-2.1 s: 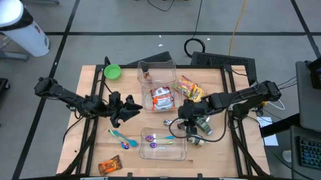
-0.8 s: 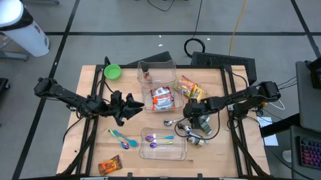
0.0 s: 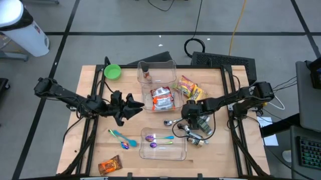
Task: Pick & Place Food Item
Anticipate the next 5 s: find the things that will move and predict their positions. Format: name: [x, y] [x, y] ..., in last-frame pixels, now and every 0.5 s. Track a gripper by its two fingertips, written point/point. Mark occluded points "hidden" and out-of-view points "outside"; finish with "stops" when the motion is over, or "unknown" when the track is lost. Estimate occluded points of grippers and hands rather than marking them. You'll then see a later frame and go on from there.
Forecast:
silver spoon with patterned handle: [180, 120] [180, 120] [180, 120] [180, 118] [182, 116] [177, 111] [172, 112] [164, 126] [160, 135] [159, 136] [158, 138]
robot's right gripper: [186, 120]/[186, 116] [187, 122]/[187, 117] [187, 122]/[187, 118] [187, 120]/[187, 119] [187, 117]/[187, 117] [186, 112]/[186, 111] [178, 112]/[178, 111] [172, 130]/[172, 129] [165, 140]/[165, 139] [165, 138]/[165, 137] [166, 141]/[166, 140]

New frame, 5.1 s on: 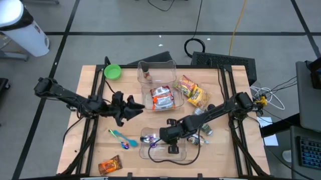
silver spoon with patterned handle: [158, 138] [160, 138] [161, 139] [161, 144] [160, 147] stops
robot's right gripper: [166, 141]/[166, 140] [168, 141]/[168, 140] [169, 143]/[169, 142] [169, 145]/[169, 144] [167, 148]/[167, 144] [161, 140]/[161, 135] [152, 127]/[153, 122] [150, 127]/[151, 122] [151, 128]/[152, 123] [153, 130]/[153, 124] [160, 127]/[158, 121]

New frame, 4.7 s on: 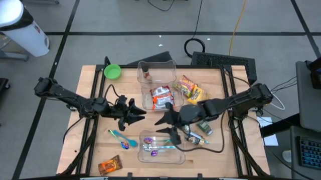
robot's left gripper: [147, 114]/[145, 118] [147, 113]/[145, 118] [140, 96]/[138, 100] [136, 81]/[135, 84] [126, 77]/[124, 81] [125, 82]/[123, 86] [131, 83]/[127, 89] [138, 81]/[136, 86] [140, 71]/[138, 74] [140, 70]/[138, 73] [139, 68]/[138, 71]
robot's right gripper: [156, 131]/[155, 125] [162, 126]/[160, 119] [181, 124]/[179, 119] [188, 109]/[186, 103] [188, 102]/[187, 98] [184, 91]/[184, 86] [180, 93]/[182, 90] [194, 85]/[197, 82] [195, 89]/[197, 86] stops

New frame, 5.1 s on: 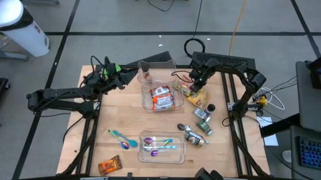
yellow snack bag: [199, 98] [200, 93] [196, 79] [188, 69] [185, 69] [186, 67] [187, 66] [185, 65] [183, 64] stops
robot's left gripper: [139, 68]/[138, 71] [139, 68]/[138, 71] [143, 67]/[144, 71] [165, 67]/[167, 73] [175, 67]/[178, 74] [174, 67]/[177, 74] [175, 68]/[178, 75] [175, 69]/[178, 75] [175, 70]/[178, 77] [175, 72]/[176, 74] [175, 74]/[175, 74]
robot's right gripper: [197, 89]/[197, 89] [200, 86]/[200, 86] [201, 75]/[201, 75] [193, 61]/[193, 61] [190, 61]/[190, 61] [190, 60]/[190, 60] [190, 59]/[190, 59] [188, 57]/[188, 57] [184, 59]/[184, 59] stops

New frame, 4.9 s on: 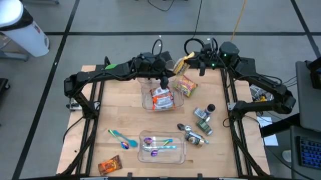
yellow snack bag: [183, 64] [178, 70] [167, 77] [161, 83] [160, 88] [159, 90] [159, 91] [155, 93] [152, 94] stops
robot's left gripper: [175, 73]/[175, 74] [170, 75]/[170, 75] [156, 79]/[156, 80] [150, 83]/[150, 84] [152, 86]/[152, 87] [153, 90]/[153, 91] [151, 90]/[151, 94] [153, 92]/[155, 99] [155, 82]/[158, 88] [154, 92]/[156, 97] [160, 82]/[162, 86]
robot's right gripper: [184, 60]/[184, 60] [184, 62]/[184, 62] [184, 63]/[184, 60] [184, 63]/[184, 61] [184, 63]/[184, 61] [183, 67]/[183, 65] [181, 71]/[181, 69] [180, 73]/[180, 71] [180, 74]/[180, 71] stops

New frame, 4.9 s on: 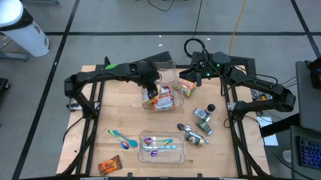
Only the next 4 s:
robot's left gripper: [156, 85]/[158, 90] [164, 72]/[166, 78] [170, 72]/[171, 76] stops
robot's right gripper: [179, 76]/[179, 73] [178, 84]/[177, 80] [182, 91]/[179, 88] [182, 91]/[179, 88] [182, 91]/[179, 89] [182, 94]/[179, 91] [182, 95]/[179, 93] [182, 95]/[179, 93] [181, 91]/[179, 88]

